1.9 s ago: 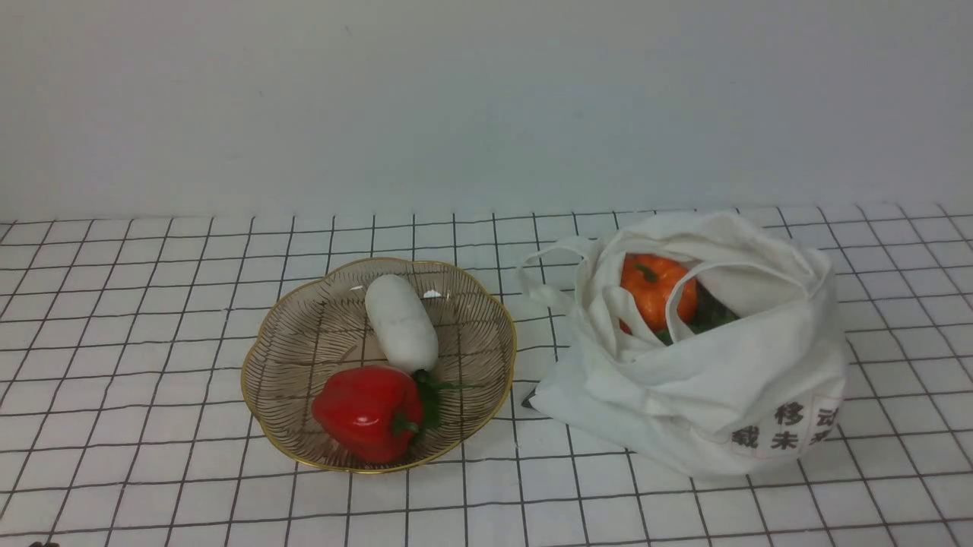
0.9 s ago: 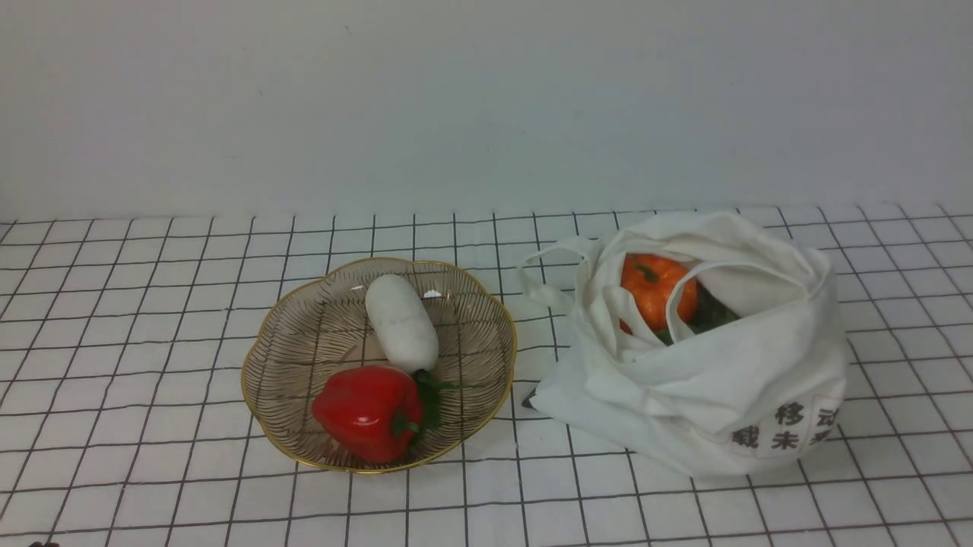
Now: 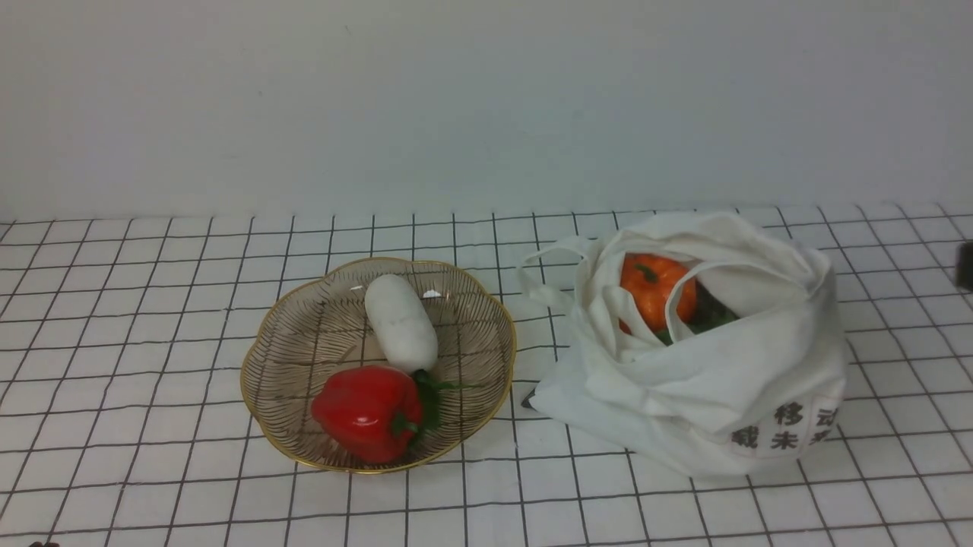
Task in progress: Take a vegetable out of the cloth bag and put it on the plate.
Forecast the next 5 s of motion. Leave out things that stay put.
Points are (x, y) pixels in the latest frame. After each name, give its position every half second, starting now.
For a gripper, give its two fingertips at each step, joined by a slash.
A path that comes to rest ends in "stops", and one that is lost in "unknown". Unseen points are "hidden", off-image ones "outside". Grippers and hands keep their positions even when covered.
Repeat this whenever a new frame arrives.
robot's right gripper: outside (726, 182)/(726, 182) (658, 279)/(665, 276) (632, 285)/(694, 256) (642, 273)/(662, 264) (680, 221)/(680, 221) (646, 271)/(657, 265) (637, 271)/(661, 257) (668, 249)/(668, 249) (668, 244)/(668, 244) (634, 267)/(654, 254)

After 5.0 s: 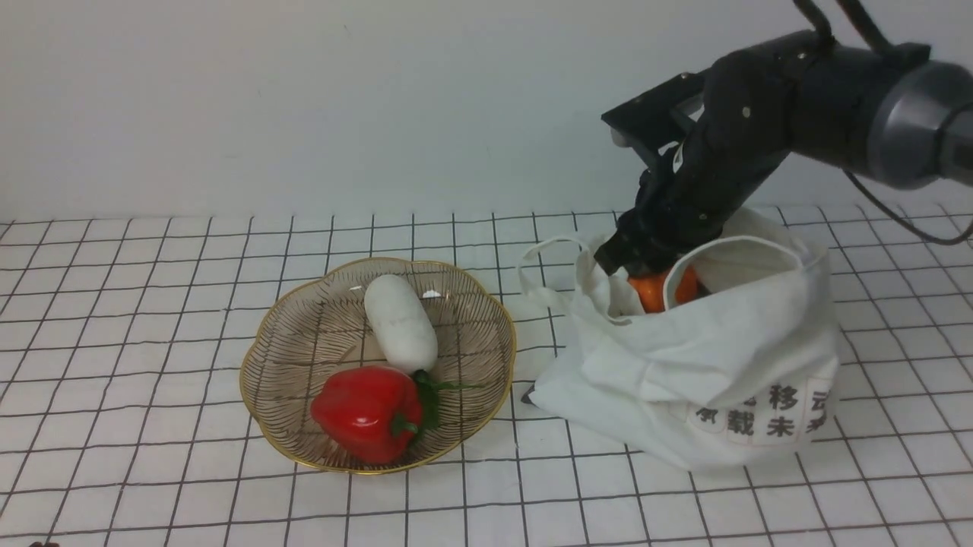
small orange pumpkin: (658, 283) (654, 278) (687, 220) (725, 298) (750, 308) (790, 345) (860, 365) (852, 394) (844, 424) (839, 425) (837, 407)
white cloth bag: (695, 342) (690, 339) (696, 298) (701, 331) (710, 340) (720, 361) (741, 379) (737, 383) (733, 387) stops
robot's right gripper: (634, 267)/(654, 254) (633, 257)/(638, 254) (682, 180)/(687, 177) (713, 260)/(719, 257) (748, 274)/(754, 271) (766, 307)/(772, 304) (863, 305)/(870, 302) (804, 355)/(819, 351) (790, 365)/(833, 355) (816, 422)/(878, 407) (850, 446)/(897, 433)

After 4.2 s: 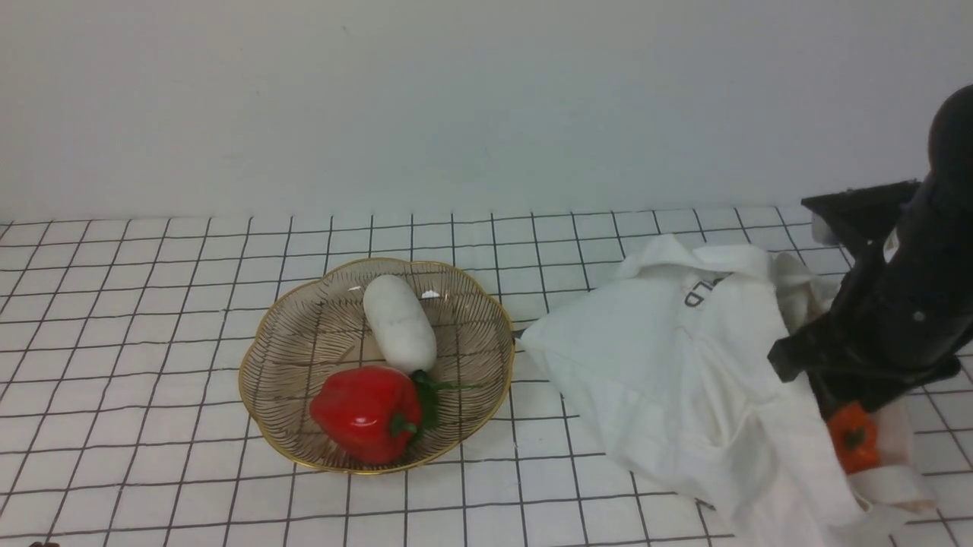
small orange pumpkin: (841, 436) (839, 418) (836, 400) (840, 371) (864, 285) (832, 193) (664, 229) (520, 268) (478, 353) (457, 368) (453, 371)
white radish: (403, 328) (403, 328) (403, 328) (403, 328) (403, 328) (403, 328) (403, 328) (403, 328) (400, 328) (383, 326) (380, 325)
robot's right gripper: (813, 409)/(859, 398) (824, 430)/(886, 414) (872, 440)/(878, 438) (889, 342)/(894, 340) (945, 299)/(950, 297) (912, 172)/(917, 171) (734, 222)/(738, 222) (556, 242)/(559, 241) (490, 317)/(510, 309) (526, 206)/(562, 188) outside

